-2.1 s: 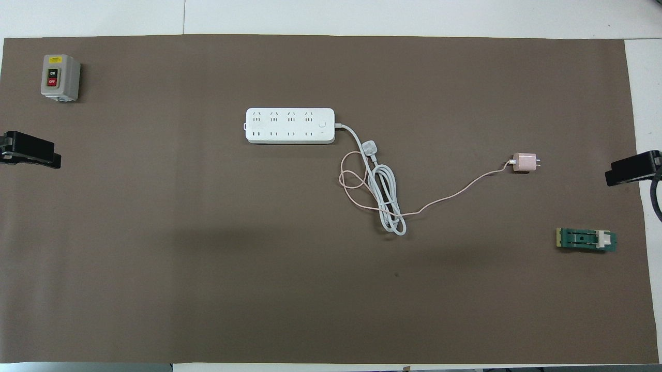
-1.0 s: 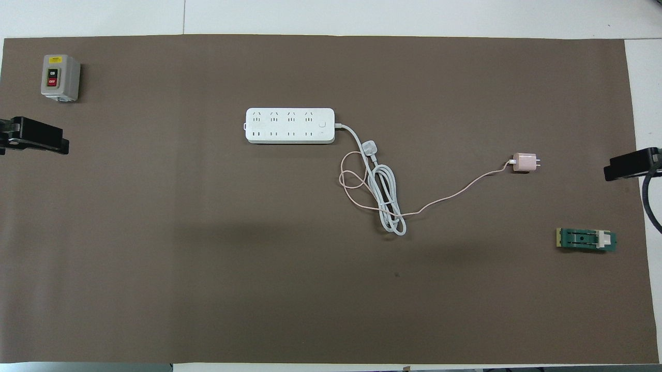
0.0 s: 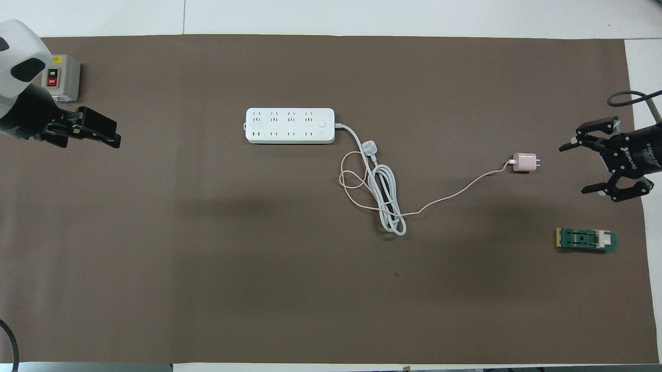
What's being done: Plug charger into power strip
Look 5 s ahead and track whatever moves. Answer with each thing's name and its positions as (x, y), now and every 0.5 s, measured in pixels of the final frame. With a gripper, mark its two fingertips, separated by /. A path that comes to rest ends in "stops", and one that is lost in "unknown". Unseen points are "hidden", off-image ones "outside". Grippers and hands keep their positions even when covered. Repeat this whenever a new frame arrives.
robot's left gripper: (115, 141)/(65, 142) (154, 141)/(114, 145) (187, 105)/(178, 125) (214, 112)/(219, 129) (219, 117)/(228, 133) (224, 117)/(233, 135) (232, 116)/(242, 134) (238, 116)/(248, 134) stops
robot's right gripper: (582, 187)/(562, 149) (549, 186)/(543, 148) (537, 188)/(534, 151) (533, 183)/(532, 146) (525, 186)/(523, 151) (525, 185)/(525, 150) (525, 183)/(526, 148) (516, 173)/(517, 137) (519, 170)/(521, 135) (518, 167)/(519, 137) (516, 162)/(516, 143)

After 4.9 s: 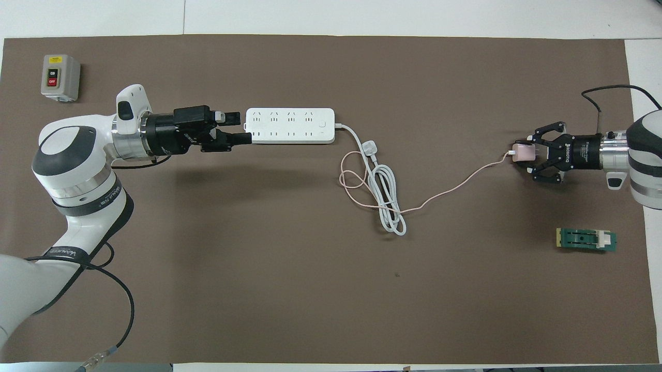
pink charger with cable: (523, 153) (510, 146) (494, 137) (490, 136) (476, 130) (460, 125) (415, 119) (364, 113) (326, 120) (303, 124) (300, 123)
robot's left gripper: (238, 118)/(249, 136) (238, 117)/(248, 135) (238, 117)/(249, 135) (236, 113)/(247, 131) (236, 113)/(247, 131) (234, 111)/(246, 130) (229, 103)/(242, 123) (229, 103)/(242, 123) (236, 93)/(248, 114) (274, 93)/(278, 112) (267, 93)/(273, 112)
robot's right gripper: (516, 162)/(516, 143) (501, 155)/(501, 136) (490, 146)/(490, 128) (488, 145)/(488, 126) (471, 139)/(470, 120) (458, 133)/(458, 114) (404, 125)/(405, 105) (356, 122)/(357, 100) (315, 131)/(316, 108) (290, 137)/(291, 113) (293, 134)/(294, 111)

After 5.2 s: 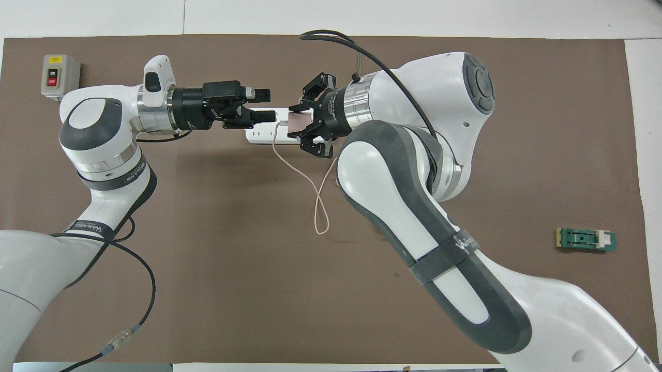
pink charger with cable: (300, 122) (301, 122) (301, 121) (302, 120) (303, 120) (303, 118) (304, 116) (290, 116) (246, 115) (194, 114) (148, 114)
robot's left gripper: (268, 95)/(273, 114) (271, 100)/(276, 119) (274, 104)/(278, 122) (279, 105)/(283, 124) (285, 108)/(289, 125) (288, 109)/(292, 123) (293, 113)/(294, 119) (288, 109)/(289, 115) (236, 107)/(235, 111) (186, 106)/(180, 109) (146, 107)/(136, 108)
robot's right gripper: (293, 133)/(294, 110) (294, 133)/(295, 110) (295, 132)/(296, 109) (296, 132)/(297, 109) (296, 131)/(297, 109) (296, 131)/(297, 108) (296, 129)/(297, 107) (298, 131)/(299, 102) (319, 130)/(322, 84) (386, 118)/(389, 71) (460, 133)/(444, 87)

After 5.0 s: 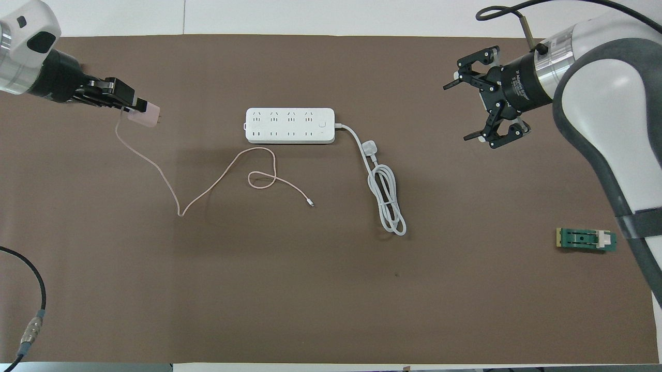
pink charger with cable: (145, 114) (121, 106) (107, 103) (129, 98) (170, 98) (210, 102) (235, 109) (247, 118) (251, 128) stops
robot's left gripper: (144, 107)/(133, 107) (117, 100)/(105, 102) (106, 94)/(91, 98) (120, 88)/(107, 96) (166, 87)/(158, 101) (208, 92)/(206, 106) (226, 100)/(227, 114) (244, 112)/(244, 125) (249, 119)/(249, 132) (247, 124)/(246, 137) (247, 124)/(247, 137)
robot's right gripper: (465, 134)/(447, 88) (532, 143)/(494, 114) (593, 151)/(543, 145) (630, 167)/(576, 170) (646, 166)/(589, 167) (656, 163)/(597, 164) (657, 162)/(597, 163) outside/(606, 170) outside/(604, 177) stops

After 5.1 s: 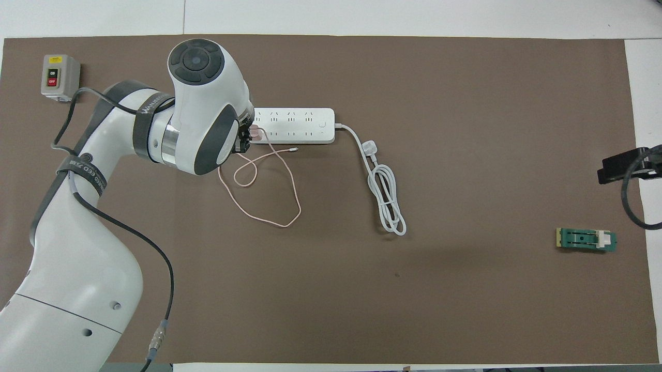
robot's left gripper: (247, 124)/(247, 137) (247, 123)/(246, 135) (247, 122)/(247, 135) (248, 121)/(248, 134) (249, 122)/(249, 135) (250, 123)/(250, 136) (250, 123)/(250, 135) (244, 108)/(243, 136) (187, 82)/(174, 125) (100, 85)/(62, 117) (48, 111)/outside

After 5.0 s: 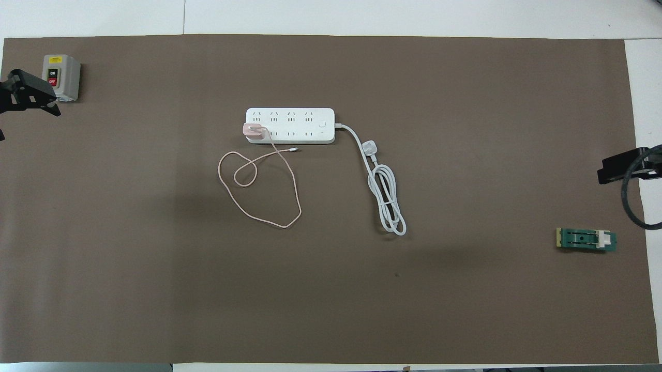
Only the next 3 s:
robot's left gripper: (51, 111)/outside (39, 121)/outside (67, 139)/(10, 157) (73, 160)/(11, 170) (77, 170)/(16, 176) (84, 178)/(23, 184) (85, 182)/(24, 188)

